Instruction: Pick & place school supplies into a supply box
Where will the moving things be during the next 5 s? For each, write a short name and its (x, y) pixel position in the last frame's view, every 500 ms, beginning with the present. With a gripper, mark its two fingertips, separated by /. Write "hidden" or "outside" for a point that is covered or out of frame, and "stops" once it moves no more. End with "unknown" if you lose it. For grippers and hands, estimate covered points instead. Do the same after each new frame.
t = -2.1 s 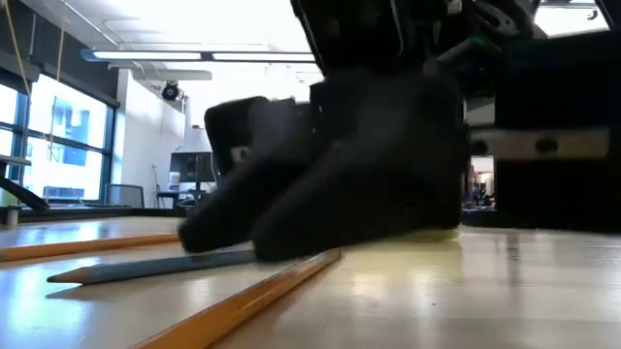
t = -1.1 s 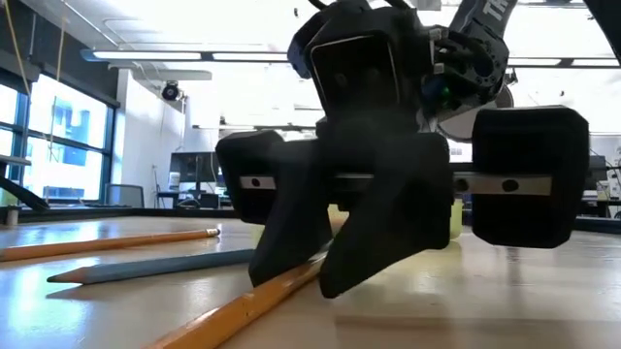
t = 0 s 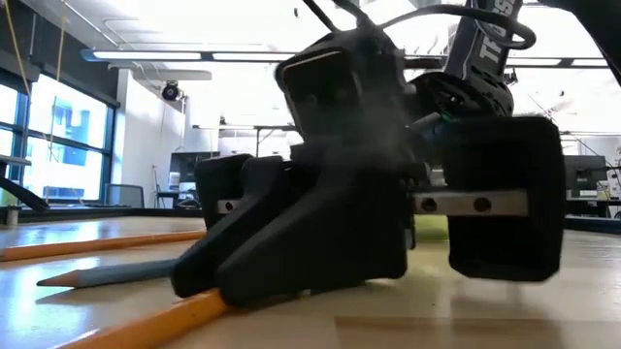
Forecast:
orange pencil: (199, 311) (243, 147) (288, 178) (333, 210) (351, 223) (351, 224) (351, 225) hidden hidden hidden hidden
blue pencil: (194, 265) (194, 265) (194, 265) (194, 265) (194, 265) (194, 265) (194, 265) (200, 264) (213, 263) (213, 263) (257, 206)
robot's right gripper: outside (250, 123)/(235, 129) (308, 123)/(302, 124) (328, 181)/(324, 181) (339, 173)/(331, 174) (319, 128)/(309, 129) (363, 95)/(332, 101) (239, 179)/(211, 175) (218, 256)/(196, 244) (245, 344)/(225, 331) (219, 224)/(219, 224)

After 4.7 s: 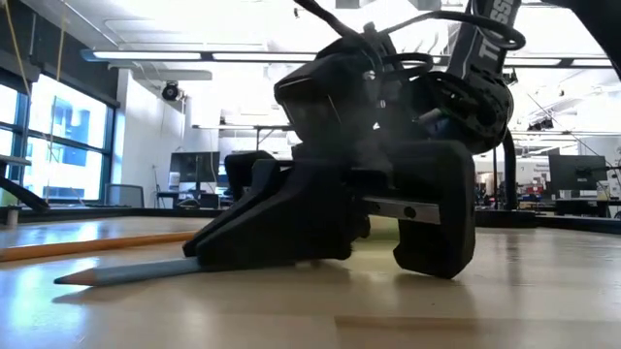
blue pencil: (209, 264) (289, 167) (300, 194) (295, 240) (295, 240) (295, 240) (292, 240) (288, 239) stops
translucent green supply box: (357, 219) (359, 219) (359, 219) (359, 219) (358, 219) (355, 218) (347, 218) (338, 217) stops
robot's right gripper: outside (245, 126)/(245, 126) (320, 172)/(320, 172) (351, 143)/(349, 144) (367, 185)/(353, 184) (401, 249)/(393, 244) (383, 240)/(377, 235) (377, 211)/(371, 206) (394, 218)/(386, 213) (393, 220)/(386, 217) (387, 234)/(380, 230)

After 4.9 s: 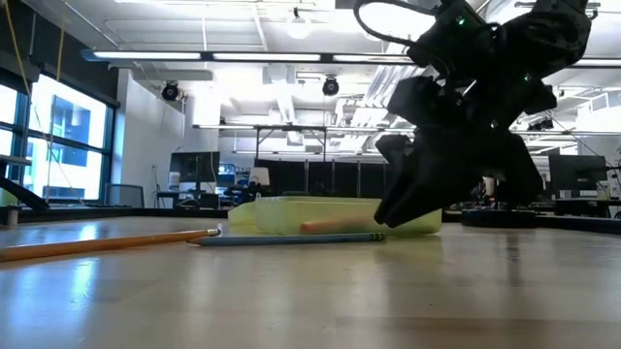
blue pencil: (286, 239) (286, 239) (290, 233) (310, 199) (331, 166) (340, 176) (345, 192) (342, 187) (344, 187) (337, 186) (345, 210)
robot's right gripper: (385, 225)/(378, 221) (382, 239)/(376, 235) (385, 242)/(384, 241) (392, 183)/(392, 183) (406, 134)/(406, 134) (413, 176)/(413, 176) (418, 184)/(418, 184) (415, 181)/(415, 181) (415, 183)/(415, 183) (408, 176)/(408, 176) (422, 189)/(419, 188)

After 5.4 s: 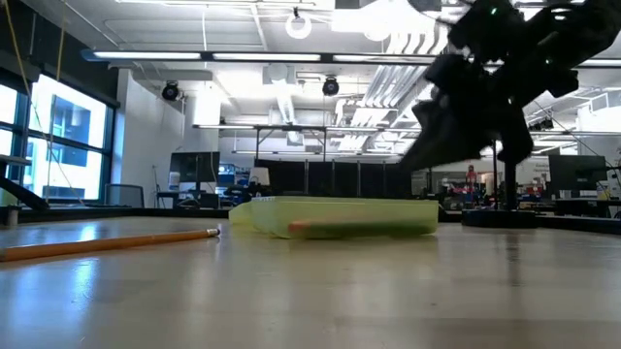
robot's left gripper: outside outside (127, 43)/(145, 31) (163, 181)/(182, 175) (184, 202)/(202, 199) (172, 225)/(191, 223) (178, 248)/(197, 246) (188, 243)/(207, 242) (189, 253)/(206, 256) (196, 258)/(214, 260) (200, 256)/(203, 257)
robot's right gripper: (408, 173)/(402, 169) (401, 87)/(393, 87) (449, 41)/(434, 46) (442, 44)/(430, 50) (443, 45)/(430, 51) (443, 45)/(431, 51) (444, 48)/(432, 55) (446, 53)/(433, 58) (447, 55)/(434, 61) (448, 60)/(435, 65) (450, 62)/(436, 68)

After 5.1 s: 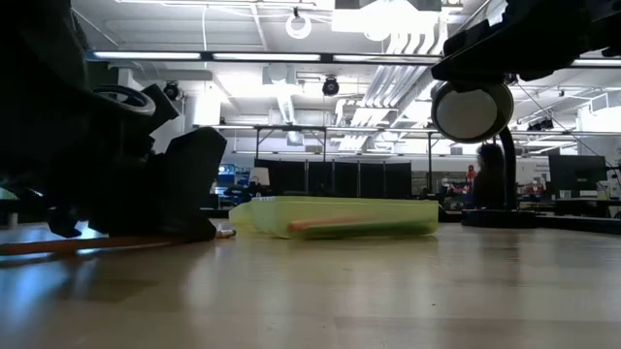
orange pencil with silver ferrule: (111, 242) (181, 195) (304, 138) (317, 166) (330, 194) (335, 206) (347, 199) (354, 201) (352, 212) (350, 223) (349, 225)
robot's left gripper: (198, 255)/(201, 255) (219, 141)/(222, 141) (347, 159)/(350, 158) (363, 210)/(378, 206) (358, 185)/(380, 177) (310, 207)/(324, 205) (318, 200)/(321, 200) (325, 201)/(333, 200) (309, 198)/(320, 197) (241, 115)/(251, 117) (188, 166)/(189, 166)
robot's right gripper: (450, 63)/(437, 69) (468, 65)/(452, 72) (499, 121)/(481, 126) (491, 131)/(474, 133) (482, 134)/(467, 136) (484, 137)/(468, 139) (483, 137)/(468, 139) (484, 137)/(468, 139) (483, 137)/(468, 139) (456, 128)/(446, 129) (452, 124)/(445, 129)

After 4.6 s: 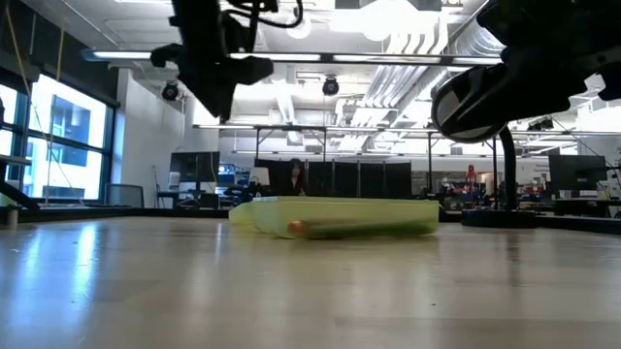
orange pencil: (344, 225) (344, 225) (344, 225) (344, 225) (344, 225) (339, 225) (334, 225) stops
blue pencil: (351, 229) (351, 229) (351, 229) (351, 229) (351, 229) (345, 228) (341, 228) stops
orange pencil with silver ferrule: (349, 225) (349, 225) (349, 225) (349, 225) (349, 225) (343, 225) (339, 225) stops
robot's left gripper: (221, 116)/(231, 119) (191, 174)/(192, 174) (216, 203)/(216, 203) (228, 199)/(229, 199) (254, 219)/(254, 219) (267, 218)/(267, 218) (281, 204)/(281, 203) (276, 201)/(281, 198) (270, 206)/(283, 199) (277, 203)/(287, 197) (277, 208)/(287, 204)
robot's right gripper: (456, 127)/(445, 128) (457, 125)/(450, 130) (483, 126)/(475, 132) (467, 131)/(463, 137) (438, 175)/(438, 175) (392, 231)/(392, 231) (390, 235)/(390, 235) (390, 232)/(390, 232) (389, 231)/(389, 231) (385, 225)/(385, 225) (383, 220)/(383, 220)

